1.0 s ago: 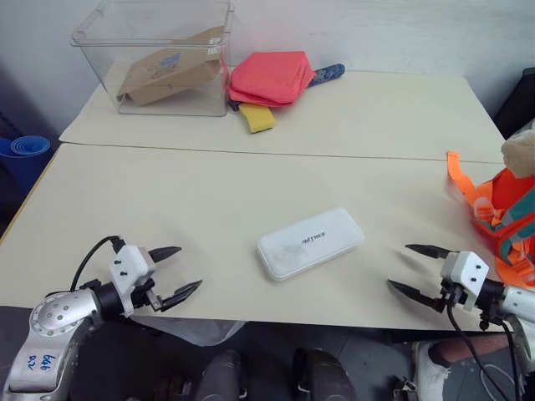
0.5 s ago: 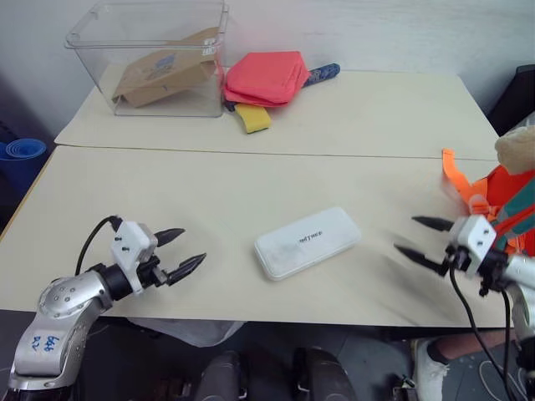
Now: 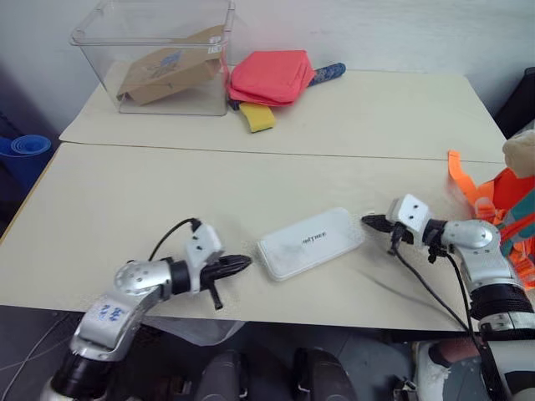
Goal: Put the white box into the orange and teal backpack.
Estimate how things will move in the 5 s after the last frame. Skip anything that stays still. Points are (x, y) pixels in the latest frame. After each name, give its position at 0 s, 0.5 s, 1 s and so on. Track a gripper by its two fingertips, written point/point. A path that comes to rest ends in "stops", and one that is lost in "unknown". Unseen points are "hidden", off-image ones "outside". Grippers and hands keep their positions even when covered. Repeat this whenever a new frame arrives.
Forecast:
white box: (310, 243) (320, 244) (322, 247) (323, 249) (317, 247) (313, 243) (311, 254) (294, 255) (252, 225) (205, 186) (279, 190)
orange and teal backpack: (518, 219) (518, 219) (518, 219) (518, 219) (518, 219) (518, 219) (518, 218) (513, 208) (473, 184) (374, 224) (379, 215)
tan plush keychain: (522, 153) (522, 153) (522, 153) (522, 153) (522, 153) (522, 153) (522, 152) (511, 147) (445, 154) (329, 228) (331, 223)
left gripper: (250, 258)/(252, 261) (267, 249)/(268, 252) (232, 248)/(242, 256) (270, 251)/(276, 247) (285, 246)/(293, 242) (282, 241)/(287, 247) (280, 249)/(284, 262) (268, 251)/(271, 263) (233, 227)/(237, 237) (186, 195)/(191, 204) (261, 190)/(264, 202)
right gripper: (362, 218)/(361, 221) (371, 236)/(371, 239) (389, 257)/(389, 260) (376, 247)/(376, 250) (393, 253)/(392, 255) (453, 272)/(452, 274) (507, 259)/(498, 259) (499, 192)/(471, 188) (425, 177)/(414, 182) (369, 266)/(362, 279) (365, 251)/(357, 263)

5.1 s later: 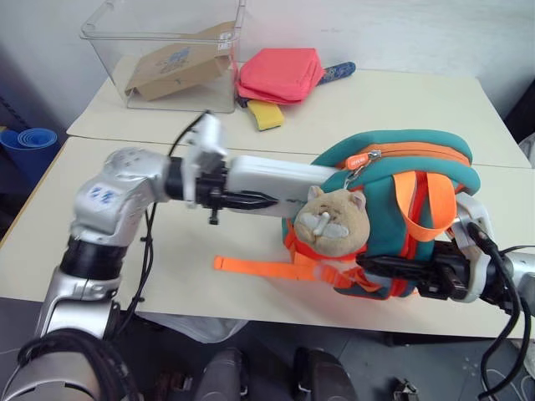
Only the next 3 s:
orange and teal backpack: (380, 213) (391, 204) (381, 199) (383, 190) (378, 186) (377, 191) (386, 200)
tan plush keychain: (332, 222) (334, 206) (315, 206) (320, 192) (296, 190) (253, 200) (273, 230)
left gripper: (276, 189)/(279, 201) (364, 178)/(368, 190) (315, 167)/(313, 205) (299, 174)/(300, 210) (282, 175)/(287, 193) (242, 185)/(247, 199) (233, 216)/(237, 242)
right gripper: (364, 248)/(356, 260) (357, 237)/(349, 248) (352, 225)/(344, 235) (351, 209)/(343, 219) (358, 203)/(349, 212) (368, 211)/(360, 220) (385, 234)/(378, 242)

